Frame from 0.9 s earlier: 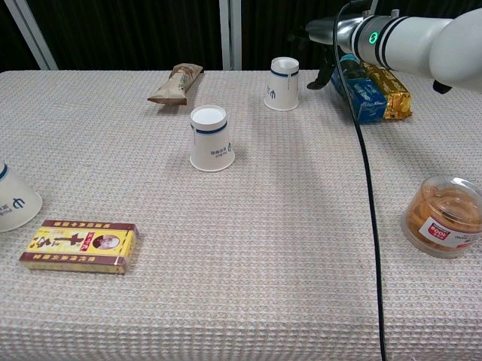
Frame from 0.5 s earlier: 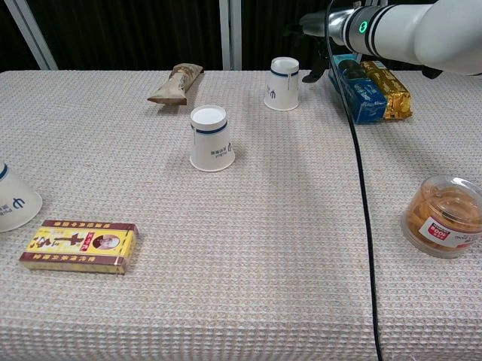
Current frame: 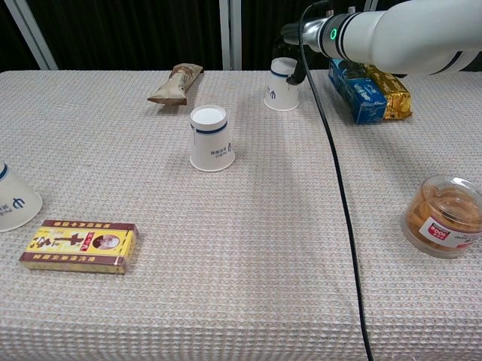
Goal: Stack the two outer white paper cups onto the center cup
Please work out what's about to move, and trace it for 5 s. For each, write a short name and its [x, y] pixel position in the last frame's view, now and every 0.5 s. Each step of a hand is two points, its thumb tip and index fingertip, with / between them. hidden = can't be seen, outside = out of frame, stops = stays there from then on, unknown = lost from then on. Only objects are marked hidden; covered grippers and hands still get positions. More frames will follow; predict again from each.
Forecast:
white paper cup: [282, 84] [284, 73] [252, 69] [216, 78] [208, 112] [210, 130] stops
white paper cup: [8, 196] [8, 196] [8, 196] [8, 196] [8, 196] [8, 196] [8, 196] [8, 196] [56, 127] [141, 85] [203, 80]
left robot hand: outside outside outside outside outside outside [0, 180]/[5, 139] [0, 188]/[12, 161] [42, 126]/[64, 91] [128, 85]/[148, 47] [197, 78]/[215, 46]
right robot hand: [288, 81]/[274, 57] [287, 71]/[275, 47] [264, 65]/[240, 36] [230, 74]/[201, 46] [217, 102]/[176, 71] [307, 82]/[262, 28] outside outside outside outside outside

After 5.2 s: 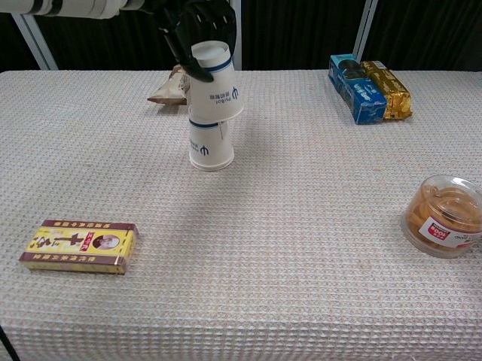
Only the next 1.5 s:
white paper cup: [215, 83] [201, 90] [204, 125] [205, 132]
left robot hand: [212, 80]/[231, 53] [199, 90]/[220, 63] [189, 120]/[213, 88] [144, 108]/[175, 47]

